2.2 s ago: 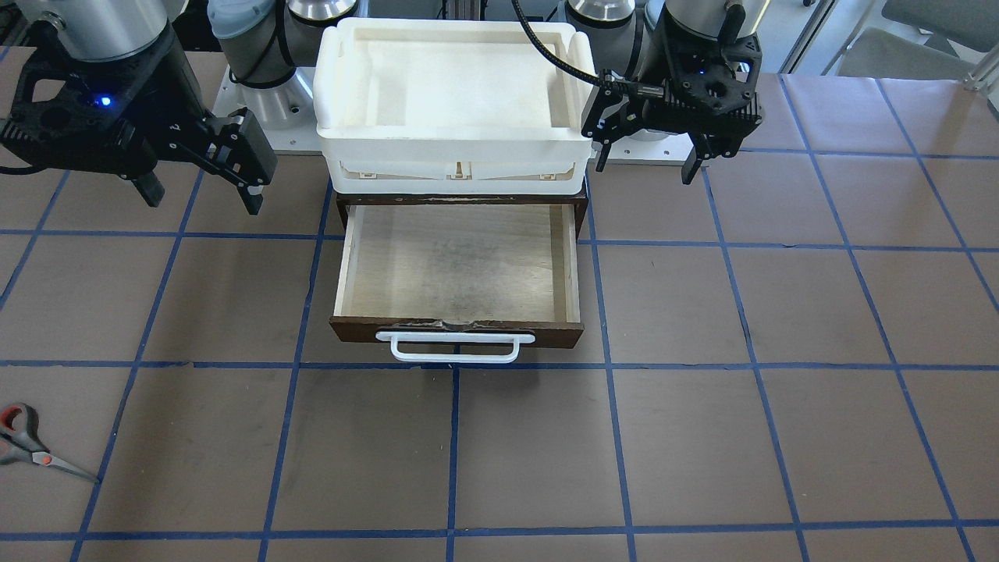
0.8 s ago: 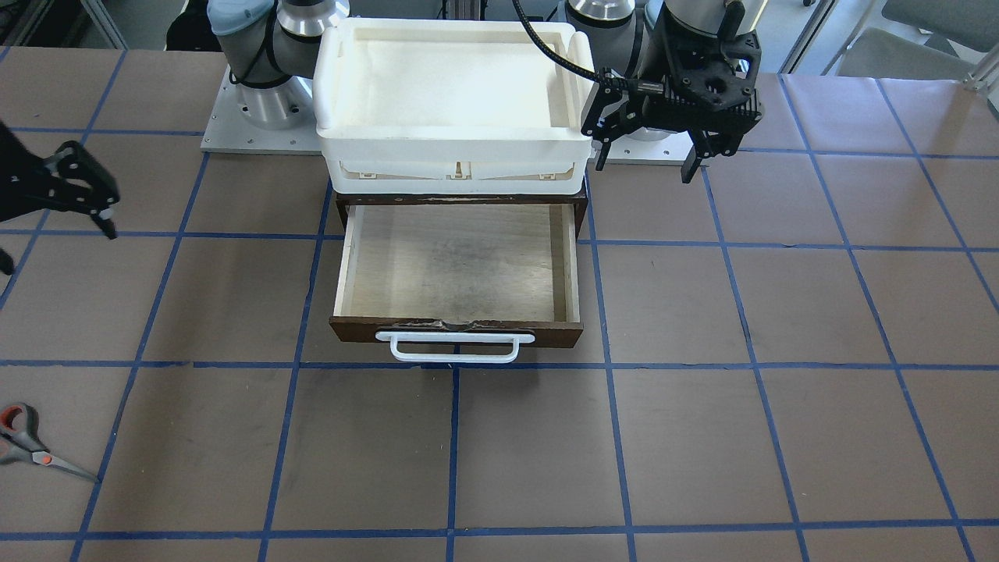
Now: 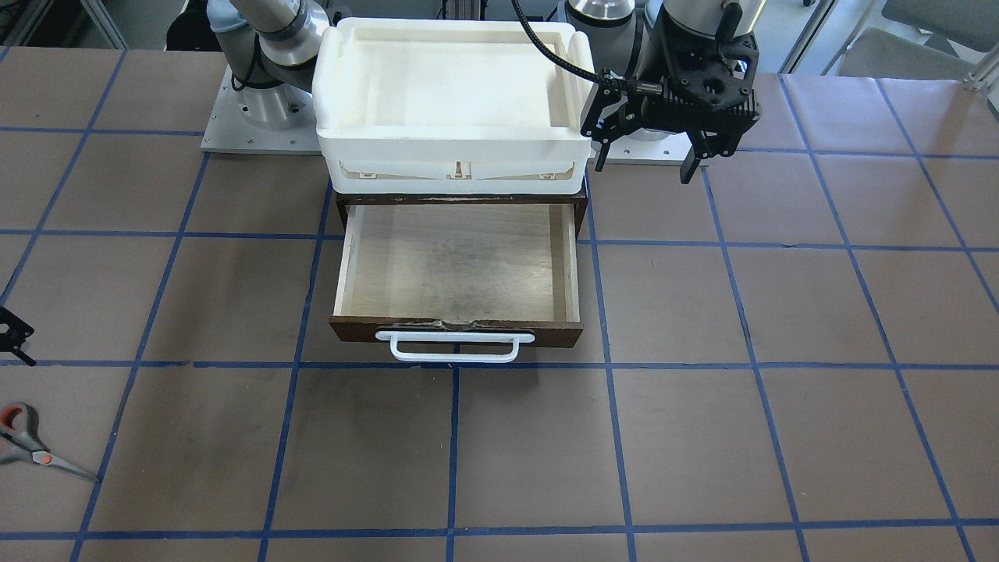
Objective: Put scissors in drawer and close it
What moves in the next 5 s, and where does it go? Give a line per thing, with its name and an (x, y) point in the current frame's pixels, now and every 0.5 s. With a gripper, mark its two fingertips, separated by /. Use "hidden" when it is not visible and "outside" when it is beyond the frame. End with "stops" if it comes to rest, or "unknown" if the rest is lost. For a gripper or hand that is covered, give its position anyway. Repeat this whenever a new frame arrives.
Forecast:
orange and gray scissors: (31, 443) (31, 443) (31, 443) (31, 443) (31, 445) (30, 446) (43, 432) (64, 414) (166, 351) (297, 284) (379, 253)
left gripper: (0, 390)/(33, 364) (0, 436)/(29, 404) (5, 463)/(33, 428) (14, 476)/(41, 441) (20, 470)/(40, 444) (22, 456)/(34, 443) (34, 442)/(43, 429) (52, 425)/(58, 411) (161, 361)/(165, 347) (298, 294)/(301, 280) (381, 264)/(384, 249)

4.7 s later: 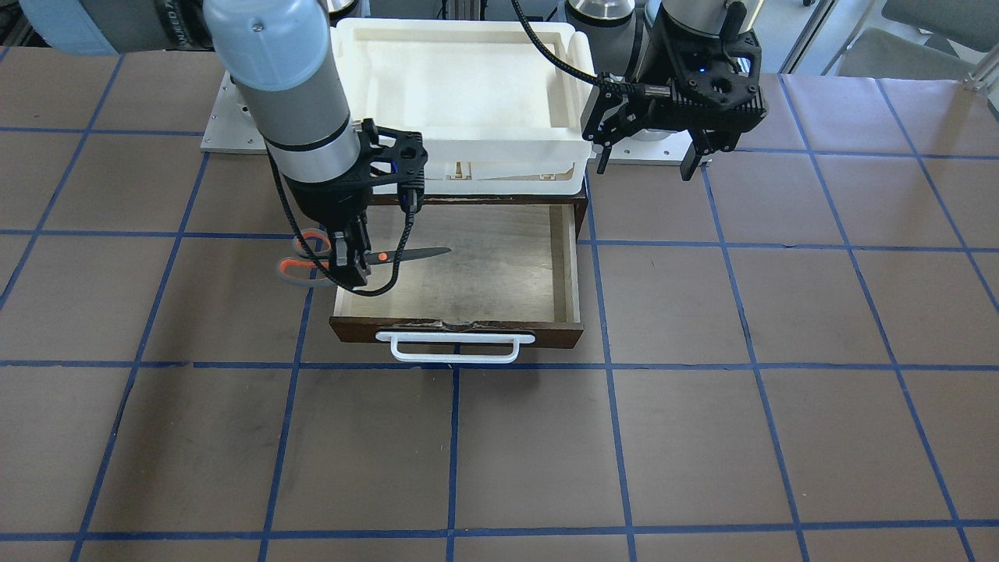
orange and gray scissors: (356, 258) (397, 250) (427, 248) (434, 257) (441, 266) (446, 272) (450, 274) stops
left gripper: (357, 267)/(361, 253) (400, 261)/(402, 246) (430, 260)/(432, 245) (437, 268)/(438, 253) (444, 277)/(445, 261) (450, 284)/(451, 267) (452, 288)/(454, 268) (454, 291)/(455, 268) (455, 294)/(457, 267) (361, 282)/(379, 264) (223, 262)/(265, 259)

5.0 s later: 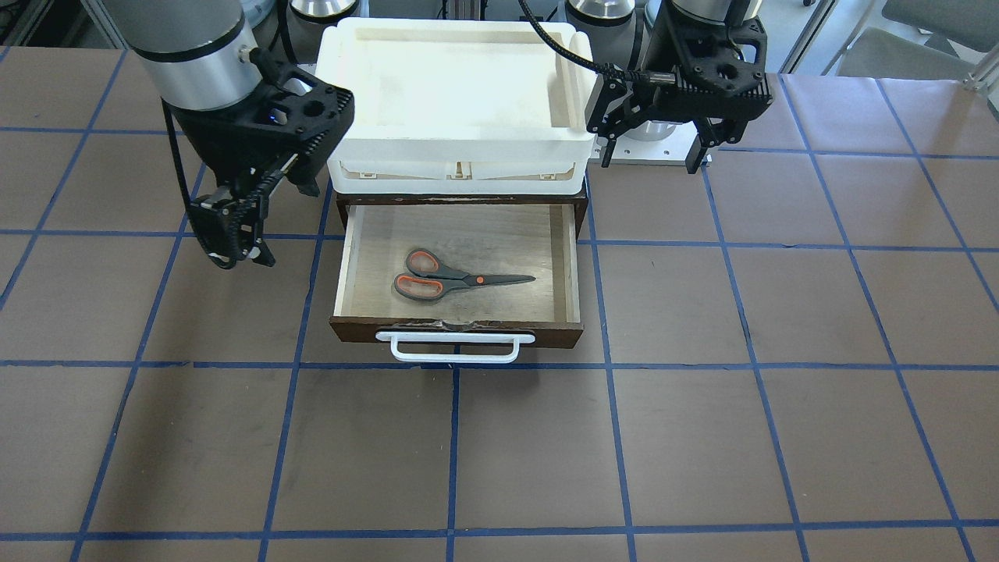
left gripper: (223, 262)/(265, 259) (214, 241)/(273, 239) (205, 219)/(280, 218) (196, 198)/(287, 198) (191, 191)/(282, 195) stops
right gripper: (606, 165)/(692, 172) (606, 184)/(692, 186) (607, 202)/(692, 200) (607, 221)/(693, 215) (540, 296)/(623, 291) (482, 358)/(562, 354) (453, 378)/(534, 376) (425, 398)/(507, 397) (415, 403)/(489, 403) (425, 393)/(482, 393) (436, 383)/(475, 383)

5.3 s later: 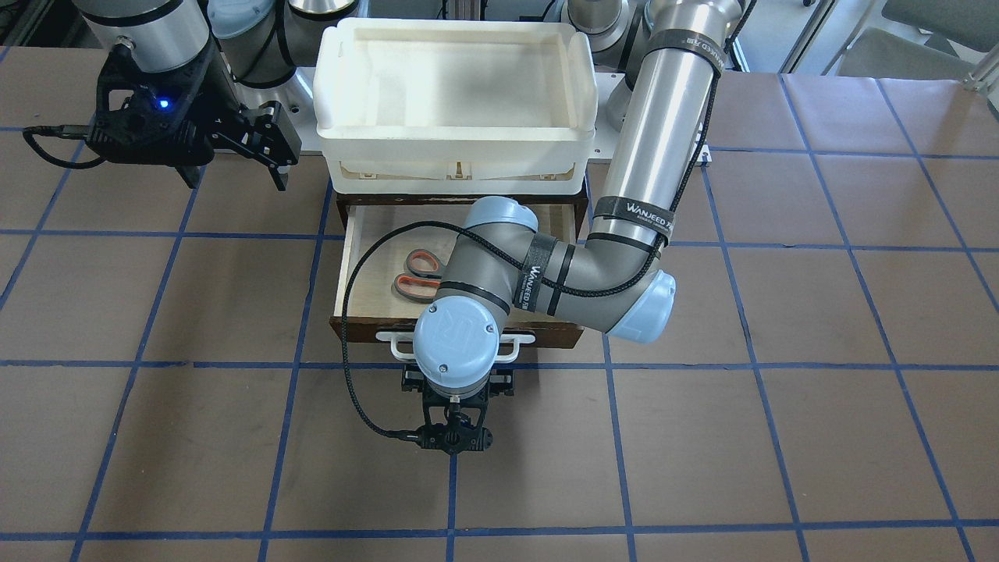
orange and gray scissors: (456, 278) (456, 263) (457, 249) hidden hidden hidden hidden hidden hidden hidden hidden
wooden drawer with white handle: (457, 278) (459, 265) (460, 253) (461, 237) (462, 220) (462, 203) stops
right gripper: (442, 378)/(471, 378) (438, 359)/(466, 359) (434, 340)/(461, 340) (433, 318)/(459, 318) (439, 288)/(463, 288) (442, 255)/(466, 255) (435, 254)/(470, 254) (428, 262)/(478, 262) (437, 226)/(500, 228) (446, 190)/(523, 194) (496, 173)/(579, 179)

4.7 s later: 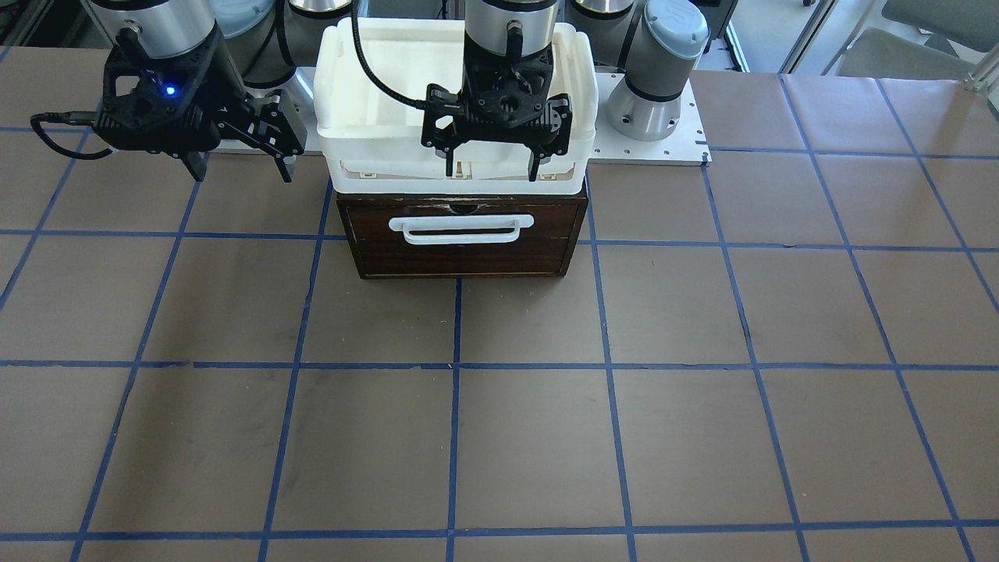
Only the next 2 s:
left gripper: (200, 180)/(287, 180) (198, 170)/(286, 169) (196, 160)/(285, 158) stops
right gripper: (450, 175)/(532, 180) (531, 171)/(615, 178) (612, 167)/(698, 177) (654, 174)/(740, 183) (657, 189)/(741, 194)

